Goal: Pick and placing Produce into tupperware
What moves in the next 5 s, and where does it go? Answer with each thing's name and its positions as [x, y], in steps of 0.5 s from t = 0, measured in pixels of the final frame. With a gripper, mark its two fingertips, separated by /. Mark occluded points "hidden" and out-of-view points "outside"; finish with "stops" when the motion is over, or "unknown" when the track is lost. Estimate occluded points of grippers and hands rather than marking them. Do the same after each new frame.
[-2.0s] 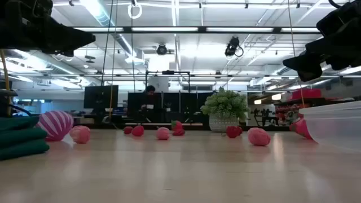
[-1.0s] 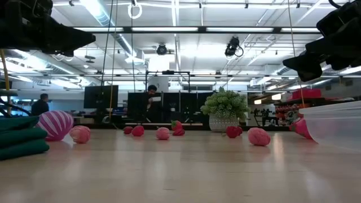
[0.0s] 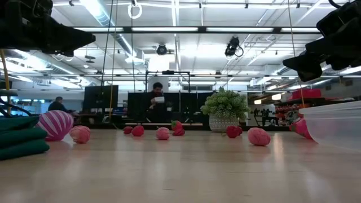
robot's left gripper: [95, 39]/[93, 37] [95, 39]/[93, 37] [96, 31]/[94, 29] [101, 22]/[101, 20] [135, 20]/[141, 17] [160, 83]/[166, 83] [164, 96]/[169, 96] [163, 102]/[169, 102] [167, 98]/[172, 99] [167, 117]/[172, 118] [169, 119]/[174, 120]
robot's right gripper: [306, 48]/[283, 63] [306, 48]/[283, 63] [305, 39]/[283, 55] outside outside [224, 23]/[223, 30] [221, 39]/[222, 43] [221, 39]/[222, 44] [221, 41]/[223, 46] [221, 43]/[223, 48] [221, 47]/[224, 50]

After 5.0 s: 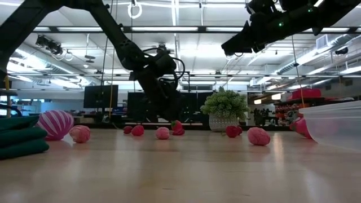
red strawberry with green leaves: [177, 126] [177, 126] [177, 126] [177, 126] [180, 125] [186, 123] [211, 102] [248, 67] [293, 46] [339, 103] [352, 129]
robot's left gripper: [169, 119]/[174, 120] [168, 121]/[173, 121] [168, 120]/[173, 121] [170, 121]/[175, 121] [171, 121]/[173, 121] [178, 118]/[178, 118] [189, 75]/[189, 75] [216, 31]/[216, 31] [272, 24]/[272, 24] [309, 76]/[310, 76] [285, 73]/[289, 73]
robot's right gripper: [221, 47]/[224, 50] [222, 47]/[224, 51] [222, 48]/[224, 52] [222, 48]/[224, 52] [222, 48]/[224, 52] [222, 48]/[224, 52] [223, 53]/[229, 54] [255, 74]/[258, 81] [262, 65]/[266, 75] stops

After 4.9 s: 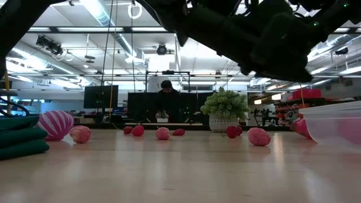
small dark red fruit: [128, 130] [128, 130] [128, 130] [128, 130] [128, 130] [128, 130] [128, 130] [128, 130] [142, 121] [213, 78] [283, 34]
robot's left gripper: [301, 78]/[306, 77] [192, 45]/[193, 44] [124, 92]/[123, 92] [117, 116]/[114, 118] [118, 117]/[117, 120] [117, 118]/[116, 120] [113, 125]/[112, 128] [116, 124]/[116, 127] [121, 124]/[121, 124] [189, 62]/[189, 62] [262, 30]/[262, 30]

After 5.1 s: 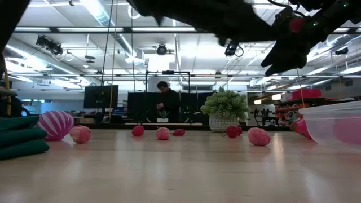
small dark red fruit: [297, 25] [342, 126] [325, 138] stops
dark red fruit with stem: [237, 131] [237, 131] [237, 131] [237, 131] [237, 131] [237, 131] [237, 131] [237, 131] [246, 117] [255, 103] [300, 73]
robot's left gripper: [280, 39]/[280, 39] [313, 96]/[315, 97] [289, 69]/[294, 69] [198, 27]/[199, 26] [164, 1]/outside outside [160, 1]/[161, 0] [159, 2]/[160, 2] [159, 2]/[160, 2] [159, 3]/[159, 2] [156, 6]/[157, 6]
robot's right gripper: [261, 66]/[266, 74] [261, 66]/[266, 74] [255, 61]/[261, 69] [243, 79]/[255, 88] [227, 81]/[236, 91] [216, 102]/[225, 104] [212, 123]/[221, 121] [221, 133]/[228, 130] [223, 132]/[226, 131] [222, 123]/[222, 123] [275, 69]/[275, 69]

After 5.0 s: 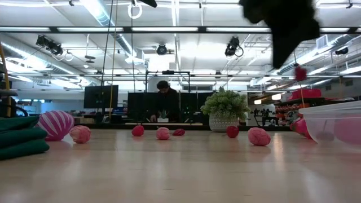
dark red fruit with stem: [300, 73] [338, 98] [345, 133] [347, 137] stops
round red fruit with stem: [232, 132] [232, 132] [232, 132] [232, 132] [232, 132] [232, 132] [212, 132] [203, 132] [200, 132] [177, 132] [159, 132]
robot's left gripper: [156, 6]/[157, 6] [156, 6]/[157, 6] [156, 6]/[157, 6] [156, 6]/[157, 6] [156, 6]/[157, 6] [156, 6]/[157, 6] [156, 6]/[157, 6] [156, 6]/[157, 6] [156, 7]/[157, 6] [156, 7]/[157, 6] [148, 23]/[149, 22]
robot's right gripper: [275, 69]/[275, 69] [305, 94]/[305, 94] [305, 91]/[306, 91] [288, 92]/[291, 91] [215, 92]/[220, 93] [227, 116]/[232, 117] [228, 127]/[233, 127] [204, 115]/[207, 115] [198, 125]/[202, 126] [193, 126]/[198, 126] [193, 120]/[198, 121]

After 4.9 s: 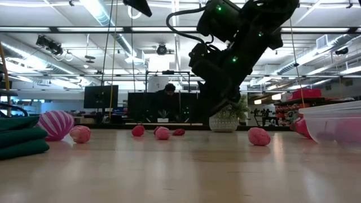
round red fruit with stem: [159, 132] [159, 132] [159, 132] [159, 132] [159, 132] [159, 132] [162, 131] [185, 106] [261, 33] [253, 62] [221, 120]
robot's left gripper: [150, 16]/[151, 16] [140, 72]/[140, 72] [140, 107]/[141, 107] [140, 109]/[142, 108] [142, 120]/[144, 119] [145, 131]/[147, 131] [149, 129]/[150, 129] [170, 107]/[171, 107] [240, 26]/[240, 25] [317, 67]/[317, 67] [311, 84]/[315, 83]
robot's right gripper: [193, 120]/[197, 120] [193, 120]/[198, 120] [191, 118]/[194, 117] [191, 118]/[195, 117] [191, 118]/[194, 117] [191, 118]/[194, 117] [191, 118]/[194, 117] [209, 95]/[212, 96] [259, 57]/[261, 60] [270, 58]/[271, 59] [278, 70]/[279, 69]

